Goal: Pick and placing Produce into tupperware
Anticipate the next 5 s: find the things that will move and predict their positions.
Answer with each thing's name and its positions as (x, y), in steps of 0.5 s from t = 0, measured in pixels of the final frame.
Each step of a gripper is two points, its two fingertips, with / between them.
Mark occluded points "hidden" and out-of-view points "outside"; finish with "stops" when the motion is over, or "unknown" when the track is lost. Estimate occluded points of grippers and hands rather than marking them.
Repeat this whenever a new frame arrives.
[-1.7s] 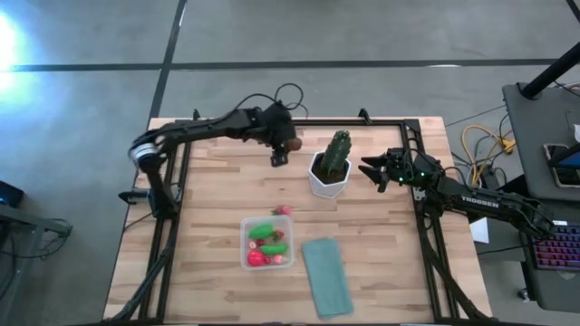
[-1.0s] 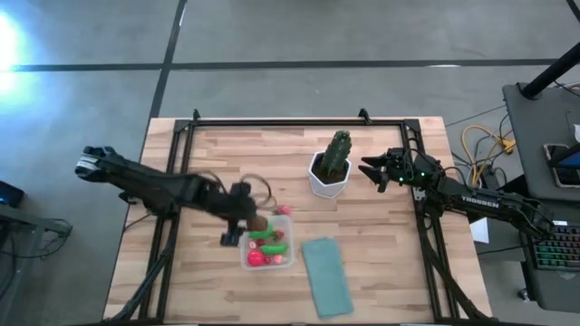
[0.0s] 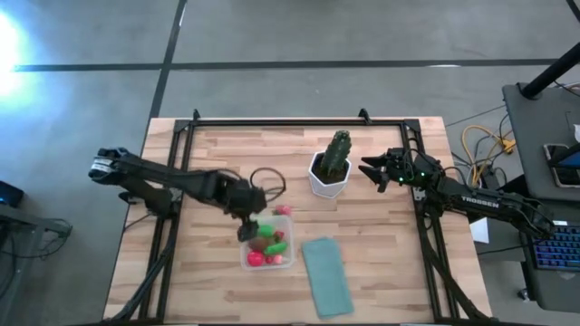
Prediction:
robot's left gripper: (254, 210)/(258, 228) (259, 190)/(268, 196) (275, 195)/(283, 203) (273, 204)/(280, 213) (273, 209)/(280, 218) (276, 209)/(283, 218) (272, 208)/(279, 217) (274, 209)/(279, 216) (276, 206)/(279, 212) (271, 211)/(274, 217) (274, 231)/(279, 241)

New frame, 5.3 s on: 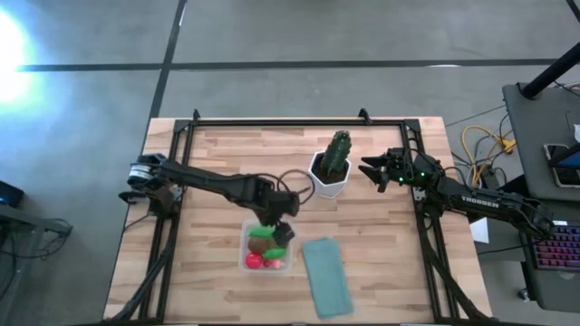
robot's left gripper: (275, 225)/(283, 237) (281, 202)/(290, 211) (283, 205)/(292, 214) (285, 206)/(294, 214) (286, 206)/(291, 211) (287, 204)/(291, 208) (280, 213)/(280, 220) (269, 234)/(269, 242) (277, 217)/(278, 227) (275, 212)/(274, 221) (255, 218)/(252, 226)

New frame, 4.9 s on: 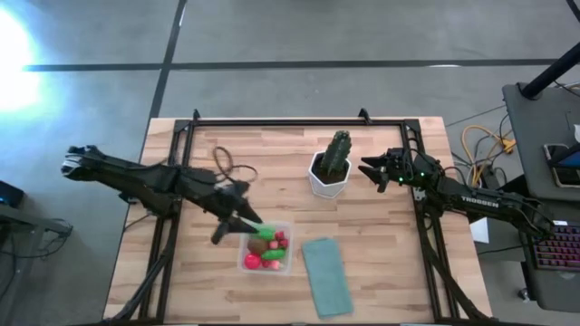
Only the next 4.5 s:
robot's left gripper: (264, 225)/(261, 233) (229, 198)/(226, 206) (211, 193)/(208, 201) (220, 195)/(218, 203) (227, 201)/(225, 209) (230, 206)/(229, 213) stops

